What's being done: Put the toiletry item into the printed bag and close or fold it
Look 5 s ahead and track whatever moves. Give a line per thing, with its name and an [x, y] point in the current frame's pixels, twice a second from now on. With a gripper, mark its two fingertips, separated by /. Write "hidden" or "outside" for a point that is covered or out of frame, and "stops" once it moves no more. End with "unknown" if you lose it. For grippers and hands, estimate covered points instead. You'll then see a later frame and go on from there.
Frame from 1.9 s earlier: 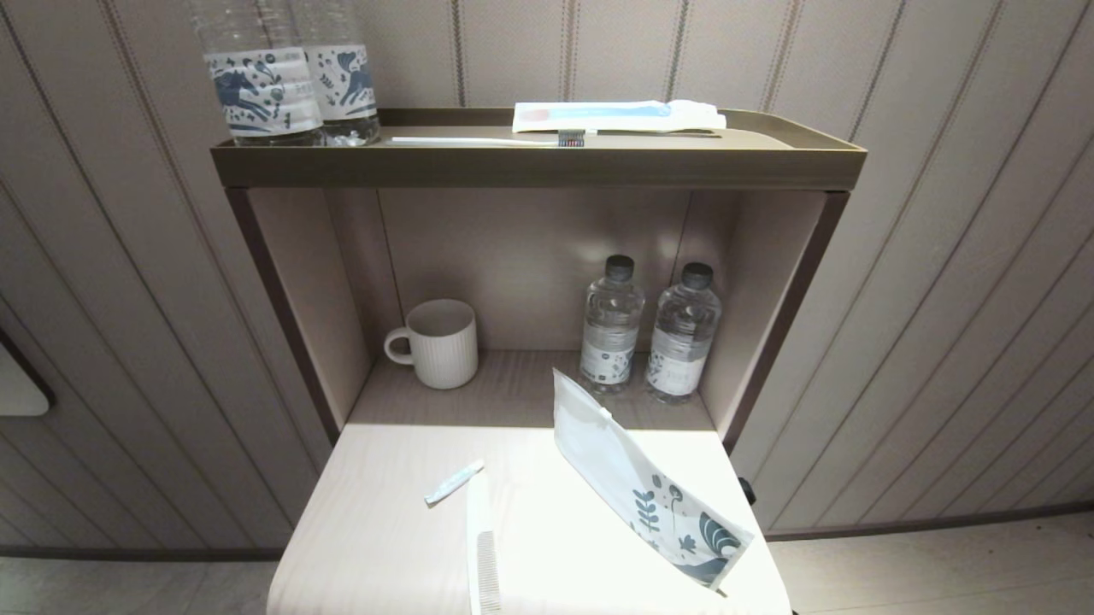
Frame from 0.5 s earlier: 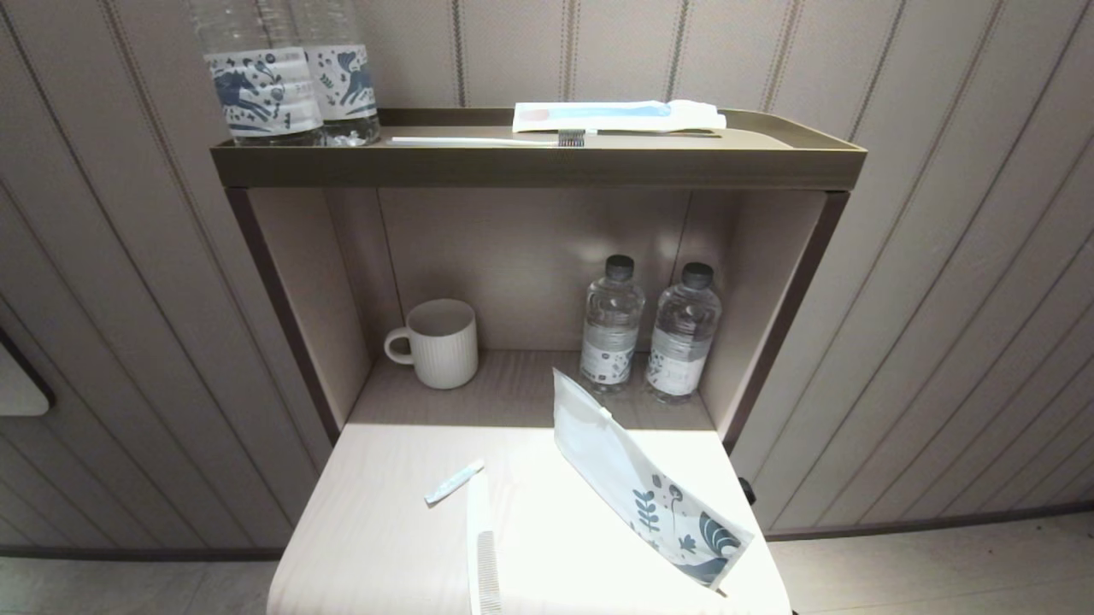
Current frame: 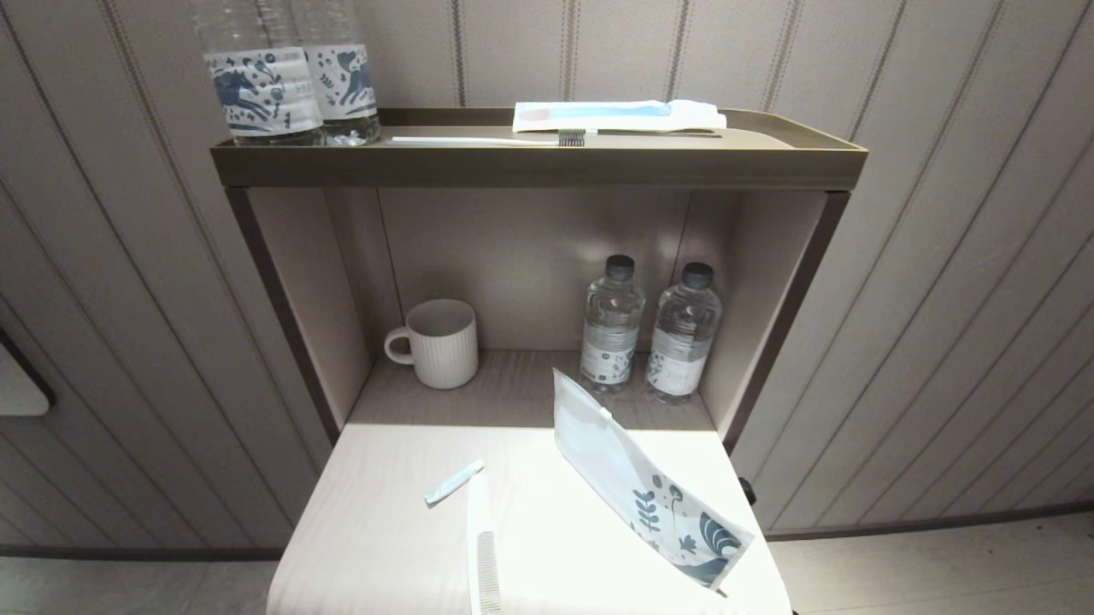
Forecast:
white printed zip bag: [643, 489] [643, 489] [643, 489] [643, 489] [643, 489] [643, 489] [643, 489] [643, 489] [644, 487] [651, 478] [674, 493]
robot's right gripper: outside outside outside/[912, 583] outside/[835, 546] [703, 581]/[764, 506] [671, 575]/[733, 501] [658, 570]/[722, 500] [650, 560]/[712, 494] [681, 538]/[690, 529] [689, 531]/[691, 528] [717, 529]/[720, 526]

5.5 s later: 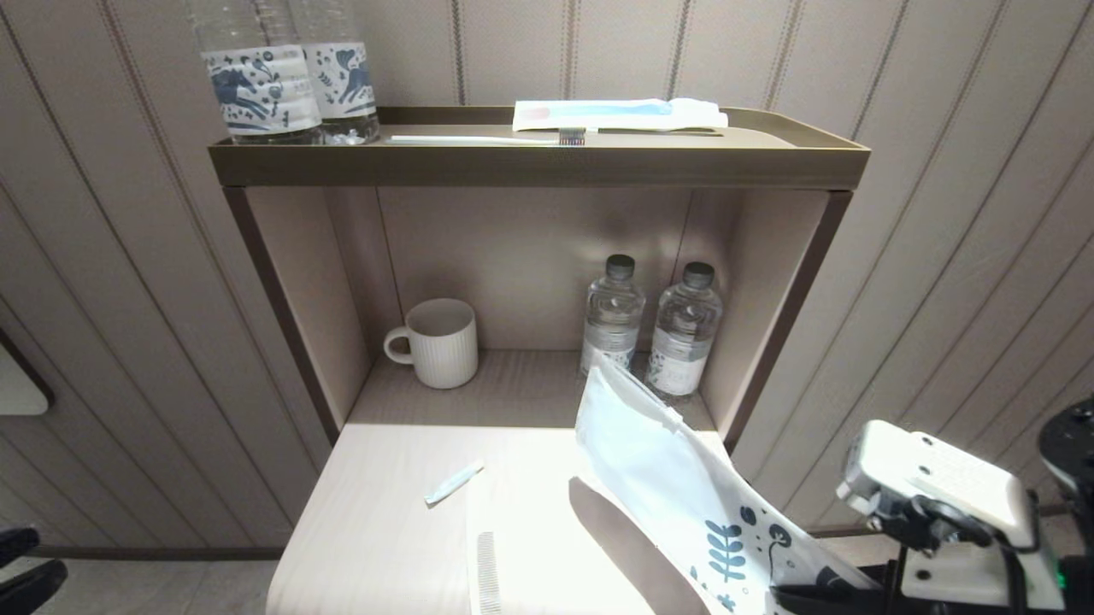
white printed zip bag: [703, 516] [672, 588] [578, 613] [516, 613] [470, 613] [455, 613] [439, 613] [430, 613] [436, 613] [450, 613] [458, 613]
robot's left gripper: [38, 534]/[63, 561] [121, 449]/[135, 515] [240, 425]/[190, 559] [327, 443]/outside [368, 446]/outside [382, 463]/outside [384, 469]/outside [389, 465]/outside [383, 489]/outside [366, 545]/[365, 550] [365, 544]/[364, 549]
robot's right gripper: [771, 585]/[773, 581] outside outside outside outside outside outside outside outside outside outside

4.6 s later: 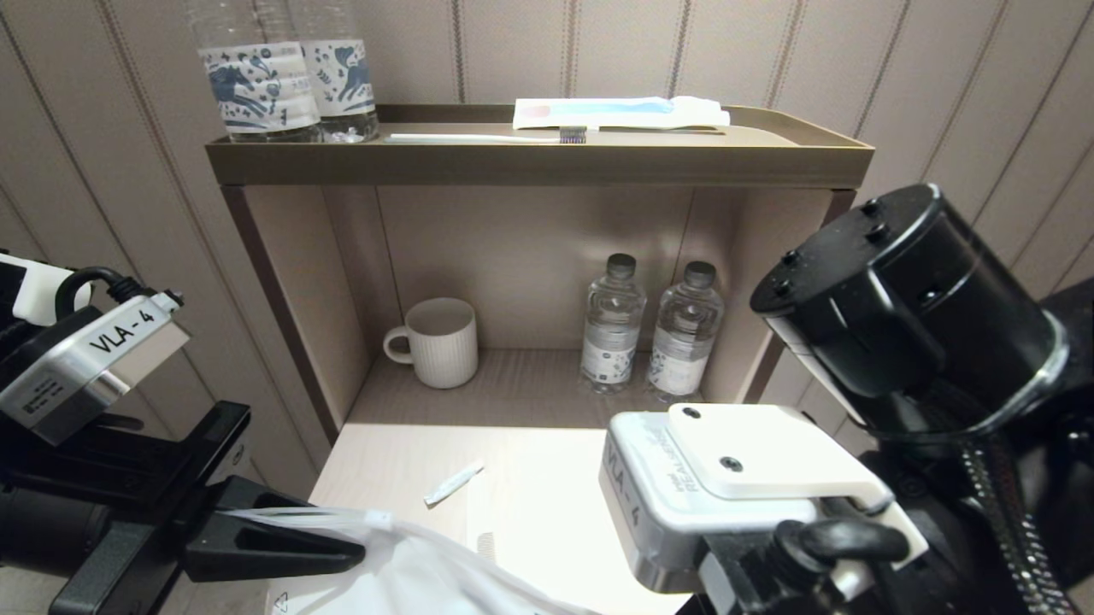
white printed zip bag: [453, 613] [459, 613] [472, 613] [490, 576] [505, 544] [512, 539] [514, 536] [516, 536] [513, 531] [516, 541] [516, 545]
robot's left gripper: [366, 545]/[365, 551] [365, 544]/[363, 549] [367, 540]/[366, 546] [380, 507]/[379, 511] [401, 499]/[400, 503] [406, 498]/[405, 502] stops
robot's right gripper: outside outside outside/[559, 605] outside/[512, 511] outside/[462, 452] outside/[429, 422] [380, 590]/[425, 404] [388, 539]/[415, 426] [397, 488]/[400, 476] [447, 488]/[449, 477] [534, 507]/[534, 496]

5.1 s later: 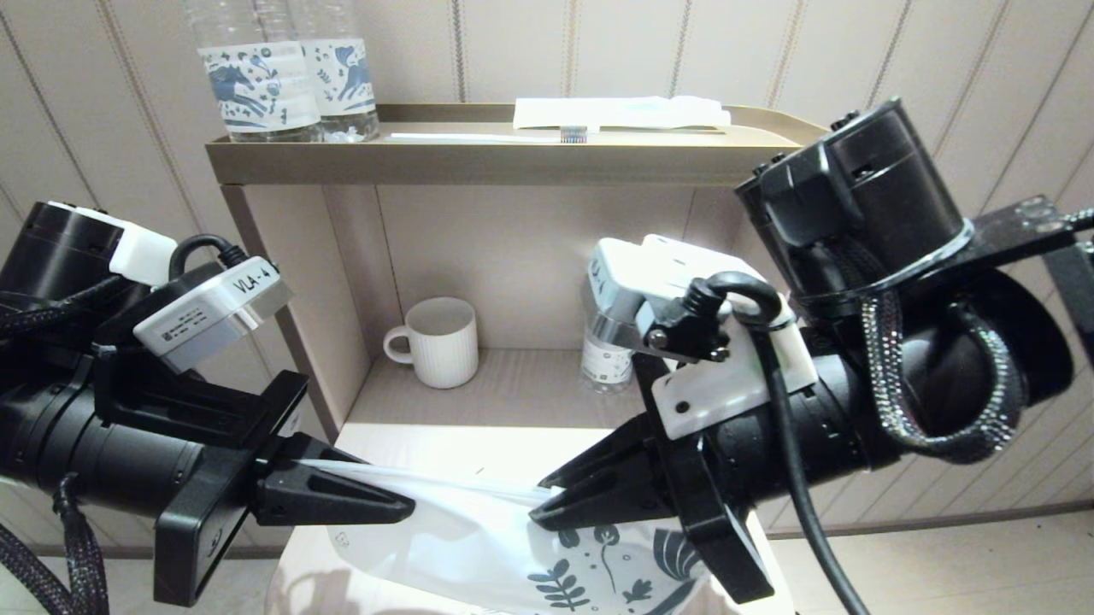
white printed zip bag: [516, 545] [522, 547] [523, 547] [520, 544] [513, 530] [508, 512] [511, 506] [513, 499] [503, 483] [498, 478] [479, 478]
robot's left gripper: [410, 498]/[409, 502] [409, 498]/[409, 502] [411, 498]/[410, 502] [411, 498]/[410, 502] [410, 500]/[410, 504] [416, 472]/[416, 476] [417, 469]/[417, 473] [419, 472]/[419, 476] [425, 481]/[425, 486] [431, 490]/[431, 494] [438, 496]/[438, 501]
robot's right gripper: [545, 508]/[545, 496] [625, 518]/[624, 506] [651, 517]/[650, 505] [651, 520]/[650, 508] [649, 552]/[642, 469] [660, 551]/[655, 434] [659, 562]/[654, 437] [638, 501]/[637, 466] [626, 476]/[626, 472] [585, 471]/[585, 466] [545, 473]/[545, 468]

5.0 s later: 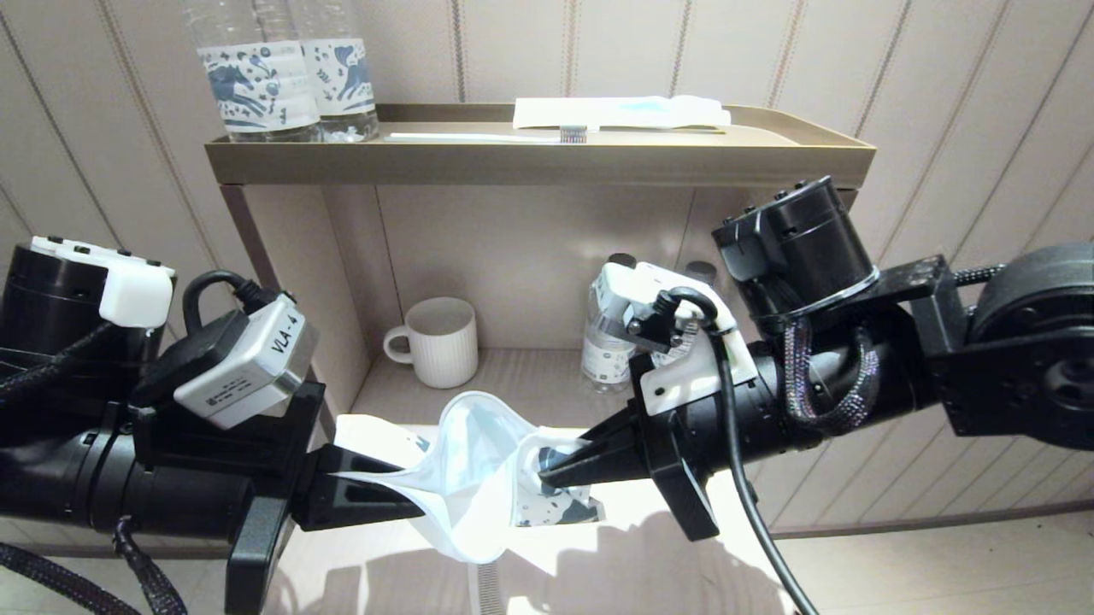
white printed zip bag: [479, 478] [478, 478] [481, 473] [484, 455] [511, 437] [565, 418] [604, 392] [612, 395] [624, 395] [641, 379] [658, 369]
robot's left gripper: [438, 496]/[438, 501] [440, 494]/[440, 498] [442, 479]/[442, 503] [443, 445]/[446, 544] [441, 423]/[448, 541] [405, 417]/[418, 525] [348, 442]/[392, 481] [335, 469]/[338, 468] [358, 523]/[360, 522] [369, 505]/[371, 505] [374, 493]/[397, 512]
robot's right gripper: [545, 473]/[545, 468] [542, 473]/[542, 469] [545, 474]/[545, 470] [559, 464]/[559, 460] [636, 443]/[636, 439] [690, 435]/[690, 432] [708, 423]/[708, 420] [713, 424]/[713, 421] [720, 430]/[719, 426] [749, 416]/[748, 413] [762, 405]/[761, 402]

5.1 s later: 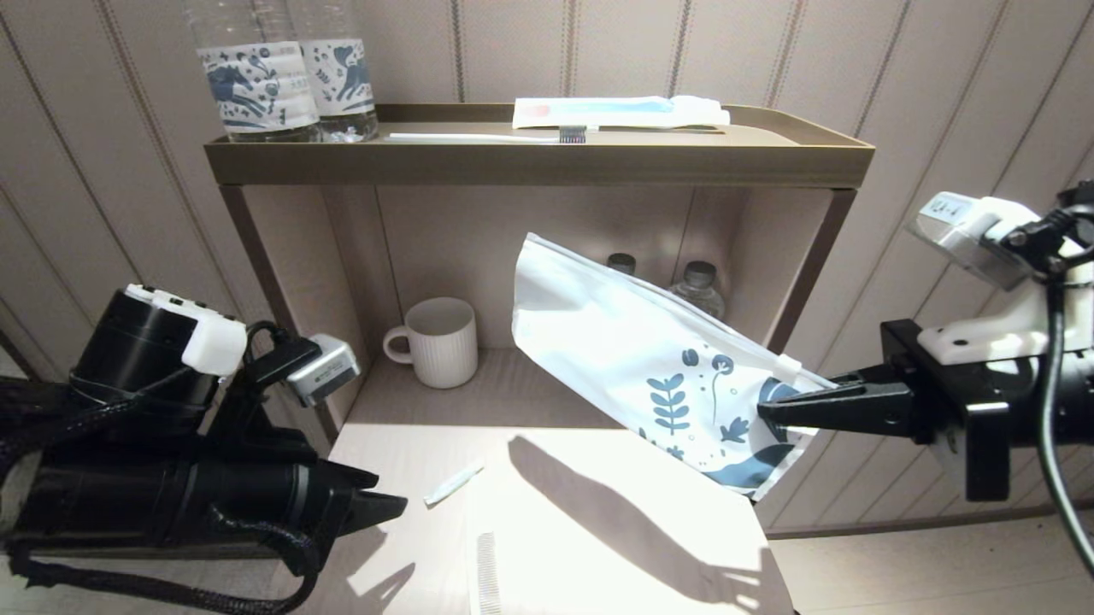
white printed zip bag: [660, 367] [668, 360] [670, 360] [675, 357] [675, 357] [675, 357] [675, 355] [666, 380] [656, 405] [607, 420] [581, 454]
small white toothpaste tube: [455, 483] [455, 483] [455, 483] [455, 483] [455, 483] [454, 483] [450, 470] [437, 427] [424, 384] [438, 322] [465, 290]
robot's left gripper: [376, 484]/[406, 507] [400, 447]/[450, 492] [403, 454]/[456, 514] [411, 457]/[461, 523] [414, 447]/[465, 513] [422, 454]/[458, 500] [436, 474]/[438, 476] [422, 464]/[424, 466] [404, 397]/[406, 399] [413, 333]/[415, 335] [448, 310]/[450, 311]
robot's right gripper: [763, 404]/[762, 401] [765, 398]/[765, 395] [768, 398]/[768, 395] [773, 396]/[772, 393] [773, 396]/[772, 393] [773, 396]/[772, 394] [775, 396]/[774, 393] [771, 407]/[770, 404] [743, 444]/[743, 441] [687, 469]/[687, 465] [664, 490]/[664, 486]

